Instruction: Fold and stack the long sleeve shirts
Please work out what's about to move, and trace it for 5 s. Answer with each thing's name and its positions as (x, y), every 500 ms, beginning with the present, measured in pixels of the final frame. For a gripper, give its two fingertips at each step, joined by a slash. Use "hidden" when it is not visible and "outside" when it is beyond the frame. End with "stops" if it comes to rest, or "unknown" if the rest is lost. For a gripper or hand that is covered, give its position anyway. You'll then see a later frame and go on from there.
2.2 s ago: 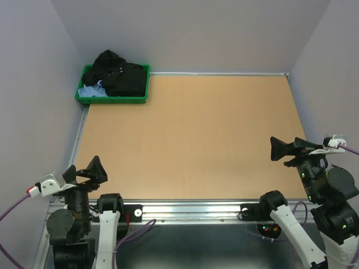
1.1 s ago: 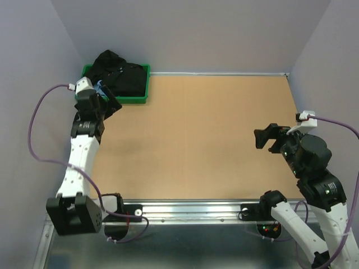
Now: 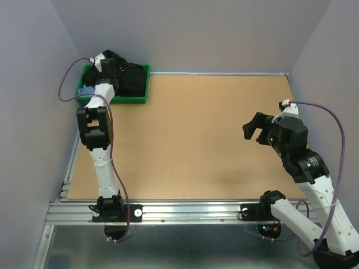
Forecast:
black long sleeve shirt: (116, 76) (116, 67) (136, 60) (173, 83) (186, 123) (184, 138) (178, 145) (178, 145) (178, 145) (186, 143) (190, 143)
robot's left gripper: (118, 81)/(118, 81) (108, 42)/(108, 42) (142, 4)/(142, 4) (187, 3)/(187, 3) (158, 85)/(158, 85) (127, 144)/(141, 135) (127, 144)/(142, 136) (129, 136)/(144, 129) (133, 127)/(147, 120) (127, 126)/(141, 119) (122, 142)/(136, 134)
robot's right gripper: (245, 124)/(264, 128) (244, 125)/(264, 128) (249, 126)/(268, 127) (251, 126)/(271, 127) (241, 126)/(261, 125) (222, 137)/(239, 135) (218, 142)/(234, 142) (218, 136)/(234, 135) (218, 132)/(235, 132) (224, 141)/(240, 143) (241, 135)/(256, 143)

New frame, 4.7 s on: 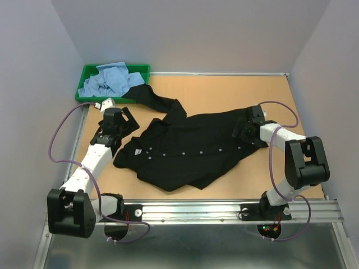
black long sleeve shirt: (189, 143) (191, 143) (193, 143) (195, 143) (195, 143) (195, 143) (195, 143) (195, 143) (195, 143) (194, 143) (193, 123)
robot's left gripper: (121, 131)/(135, 123) (127, 147)/(141, 140) (131, 146)/(144, 140) (139, 136)/(151, 132) (154, 132)/(165, 132) (162, 129)/(162, 129) (161, 129)/(161, 129) (159, 129)/(159, 129) (158, 129)/(158, 129) (157, 129)/(157, 129) (150, 108)/(150, 108)
robot's right gripper: (236, 137)/(251, 143) (238, 133)/(254, 140) (226, 137)/(242, 141) (226, 137)/(242, 141) (226, 138)/(242, 141) (228, 139)/(245, 142) (244, 111)/(258, 113) (246, 111)/(259, 112) (244, 110)/(257, 110) (247, 110)/(250, 109) (254, 98)/(254, 98)

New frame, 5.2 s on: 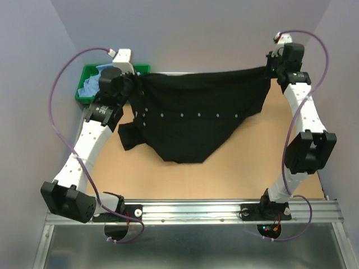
black long sleeve shirt: (192, 110) (196, 54) (199, 60) (201, 66) (210, 44) (195, 97) (197, 106) (203, 74) (198, 100) (191, 127) (190, 128)
robot's left gripper: (141, 79)/(141, 79) (105, 14)/(105, 14) (109, 12)/(109, 12) (139, 5)/(139, 5) outside (147, 79)/(147, 79) (144, 94)/(144, 94) (137, 25)/(137, 25) (139, 98)/(139, 98) (115, 140)/(128, 132) (126, 137)/(141, 130)
robot's right gripper: (267, 69)/(267, 69) (315, 14)/(315, 14) (317, 14)/(317, 14) (287, 23)/(287, 23) outside (267, 93)/(267, 93) (262, 99)/(262, 99) (285, 52)/(285, 52) (266, 103)/(266, 103) (250, 134)/(263, 137) (243, 136)/(255, 142)

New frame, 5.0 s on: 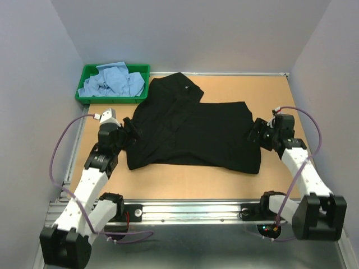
robot's left gripper: (126, 137)/(141, 130) (135, 133)/(149, 128) (167, 105)/(181, 106) (184, 101)/(197, 104) (183, 99)/(194, 98) (180, 101)/(187, 99) (182, 101)/(182, 101) (184, 89)/(184, 89) (186, 114)/(186, 114) (180, 149)/(183, 152) (140, 126)/(155, 124)
robot's right gripper: (243, 136)/(255, 142) (236, 130)/(247, 134) (230, 123)/(242, 127) (230, 128)/(244, 134) (230, 131)/(243, 136) (230, 132)/(243, 137) (230, 132)/(243, 137) (230, 133)/(244, 138) (230, 135)/(245, 140) stops

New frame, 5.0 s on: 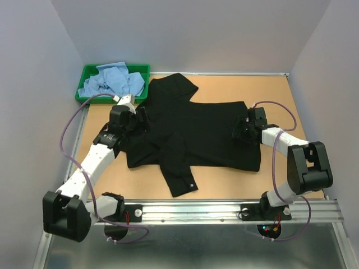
black long sleeve shirt: (190, 133) (199, 129) (203, 129) (207, 128) (209, 126) stops
robot's left gripper: (139, 127)/(154, 124) (143, 137)/(156, 131) (152, 125)/(164, 120) (155, 134)/(169, 130) (158, 127)/(170, 124) (161, 114)/(172, 110) (161, 111)/(172, 105) (152, 113)/(166, 107) (149, 145)/(161, 140) (155, 148)/(163, 145) (156, 149)/(156, 149)
robot's right gripper: (232, 136)/(245, 140) (248, 125)/(257, 130) (252, 113)/(263, 120) (198, 126)/(210, 123) (196, 139)/(196, 139) (198, 159)/(198, 159) (201, 182)/(204, 180) (214, 143)/(229, 143) (234, 133)/(247, 137) (234, 130)/(247, 135) (237, 123)/(249, 129)

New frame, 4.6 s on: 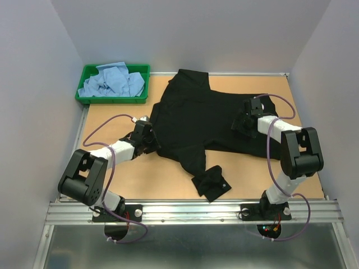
black long sleeve shirt: (212, 127) (210, 126) (209, 126) (208, 127) (208, 127) (208, 128) (207, 129) stops
robot's left gripper: (158, 148)/(161, 147) (154, 148)/(154, 148) (152, 149)/(152, 149) (152, 147)/(153, 147) (152, 146)/(153, 146) (152, 146)/(152, 146) (149, 145)/(150, 145) (147, 145)/(148, 145) (141, 146)/(148, 144) (139, 133)/(153, 129) (154, 133)/(168, 130)
robot's right gripper: (234, 129)/(247, 135) (239, 120)/(250, 126) (250, 120)/(261, 127) (271, 133)/(281, 142) (263, 139)/(272, 145) (266, 144)/(266, 144) (270, 157)/(270, 157) (269, 162)/(269, 162) (269, 162)/(271, 169) (267, 147)/(279, 160) (263, 144)/(275, 153)

